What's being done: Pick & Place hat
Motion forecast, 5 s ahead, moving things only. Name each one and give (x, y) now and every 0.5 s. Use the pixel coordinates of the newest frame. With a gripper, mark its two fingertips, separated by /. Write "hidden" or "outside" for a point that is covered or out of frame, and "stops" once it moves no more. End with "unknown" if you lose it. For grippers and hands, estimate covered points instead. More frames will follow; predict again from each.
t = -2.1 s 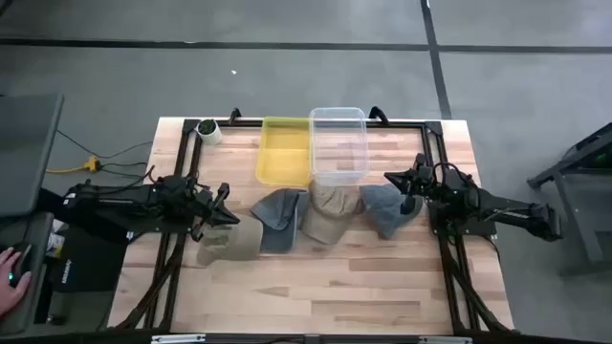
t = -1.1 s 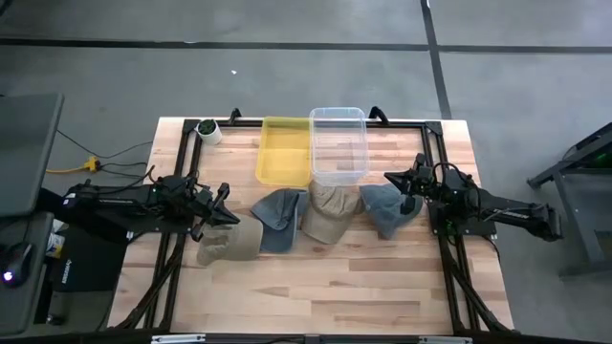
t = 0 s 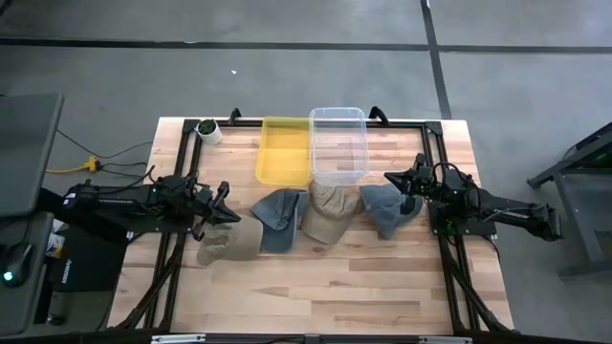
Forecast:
robot's left gripper: (239, 222)/(239, 222) (239, 223)/(239, 223) (243, 213)/(243, 213) (241, 178)/(242, 182) (239, 187)/(239, 200) (228, 209)/(227, 221) (229, 220)/(225, 232) (232, 217)/(227, 236) (226, 222)/(221, 242) (228, 220)/(224, 240) (229, 218)/(225, 238)

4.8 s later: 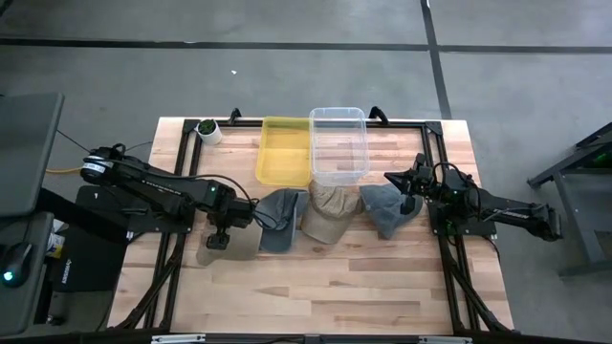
khaki baseball cap: (229, 238) (234, 238) (233, 236) (233, 236) (229, 239) (231, 238) (232, 235) (232, 230) (236, 226) (237, 226) (244, 232)
robot's left gripper: (228, 220)/(224, 239) (234, 219)/(233, 239) (233, 218)/(232, 237) (232, 224)/(232, 231) (224, 231)/(224, 231) (226, 229)/(226, 229) (226, 225)/(226, 225) (226, 218)/(226, 218) (229, 212)/(229, 212) (230, 215)/(230, 215) (236, 221)/(236, 221)
robot's right gripper: (384, 175)/(384, 175) (384, 174)/(384, 174) (384, 174)/(384, 174) (384, 174)/(384, 174) (384, 174)/(384, 174) (384, 174)/(384, 174) (385, 172)/(385, 172) (385, 173)/(385, 173) (387, 174)/(387, 173) (367, 178)/(368, 166) (334, 206)/(328, 191)

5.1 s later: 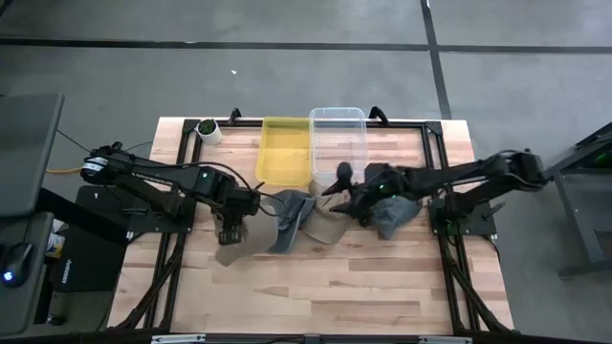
khaki baseball cap: (246, 233) (266, 231) (265, 232) (268, 234) (271, 235) (271, 234) (269, 232) (268, 230) (269, 224) (273, 187) (291, 150)
robot's left gripper: (240, 223)/(240, 223) (258, 221)/(258, 221) (258, 223)/(258, 223) (260, 224)/(260, 224) (264, 224)/(264, 224) (264, 224)/(264, 224) (265, 220)/(265, 220) (265, 216)/(265, 226) (254, 177)/(259, 199) (244, 149)/(254, 171) (225, 125)/(239, 146)
robot's right gripper: (327, 210)/(320, 196) (298, 222)/(291, 208) (295, 208)/(290, 194) (294, 220)/(288, 206) (292, 223)/(287, 210) (289, 216)/(287, 210) (289, 211)/(289, 210) (291, 211)/(291, 211) (294, 209)/(294, 208) (299, 180)/(299, 180) (318, 149)/(318, 149)

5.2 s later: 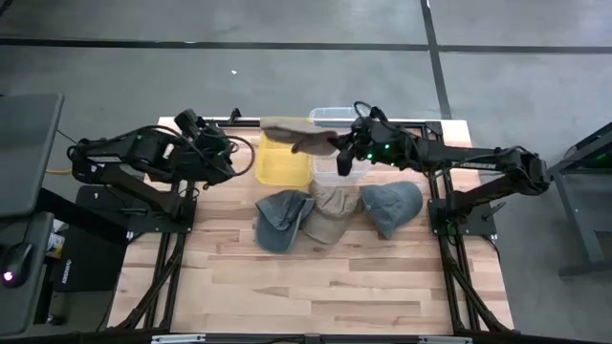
khaki baseball cap: (299, 136) (318, 118) (327, 120) (336, 123) (341, 127) (341, 134) (343, 131) (345, 130) (341, 134) (335, 137) (332, 137)
robot's left gripper: (218, 121)/(232, 142) (205, 116)/(221, 137) (208, 121)/(222, 142) (212, 126)/(225, 147) (213, 128)/(225, 149) (213, 128)/(226, 150) (214, 130)/(226, 152) stops
robot's right gripper: (327, 139)/(327, 139) (345, 119)/(346, 118) (358, 104)/(358, 103) (359, 113)/(359, 112) (365, 120)/(365, 120) (358, 126)/(359, 126) (364, 120)/(364, 119) (365, 119)/(365, 119) (355, 123)/(355, 123) (347, 125)/(347, 125) (340, 122)/(341, 120)

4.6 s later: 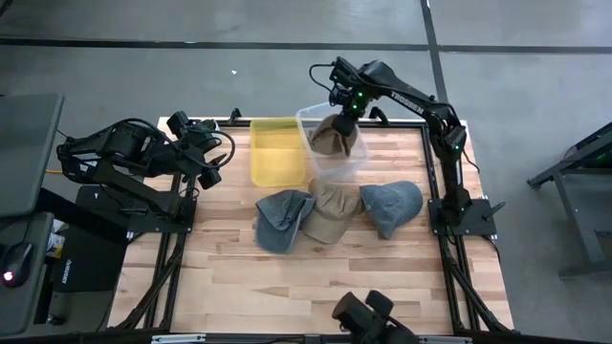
robot's left gripper: (214, 132)/(226, 154) (215, 134)/(226, 156) (215, 135)/(226, 157) (215, 136)/(226, 157) (215, 136)/(227, 157) (216, 136)/(228, 157) (221, 140)/(233, 160) (220, 158)/(231, 178) (224, 184)/(230, 205) (223, 190)/(229, 211) (221, 194)/(228, 214)
robot's right gripper: (344, 124)/(345, 124) (340, 123)/(341, 120) (338, 118)/(341, 113) (340, 115)/(343, 110) (338, 135)/(341, 129) (331, 163)/(333, 157) (330, 186)/(330, 178) (330, 208)/(330, 200) (328, 251)/(328, 243) (319, 260)/(320, 252) (316, 262)/(317, 250)

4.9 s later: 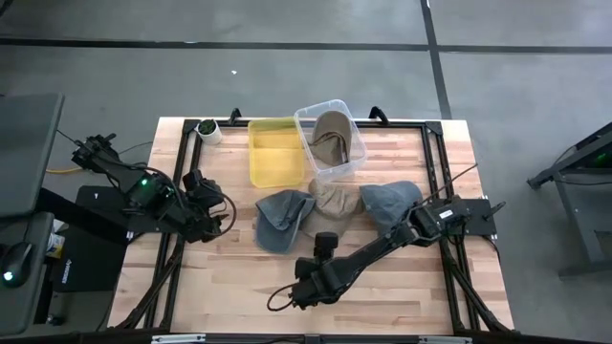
blue denim cap: (283, 220) (283, 220) (283, 220) (283, 219) (282, 218) (282, 218) (282, 218) (282, 218) (279, 219) (274, 225) (269, 229)
tan baseball cap: (331, 212) (331, 212) (331, 212) (331, 212) (330, 210) (331, 208) (331, 207) (330, 206) (325, 213) (319, 231) (319, 244)
robot's left gripper: (221, 194)/(228, 214) (224, 193)/(231, 213) (224, 188)/(233, 209) (224, 190)/(233, 210) (224, 190)/(233, 210) (224, 190)/(233, 210) (224, 190)/(233, 210) (225, 191)/(234, 210) (225, 190)/(233, 210) (219, 185)/(227, 205) (213, 174)/(222, 194)
robot's right gripper: (318, 263)/(319, 253) (312, 256)/(316, 241) (310, 254)/(314, 240) (317, 241)/(321, 229) (316, 232)/(321, 220) (314, 229)/(320, 217) (317, 227)/(323, 216) (320, 222)/(321, 220) (318, 222)/(318, 222) (315, 235)/(315, 235) (318, 234)/(318, 234)

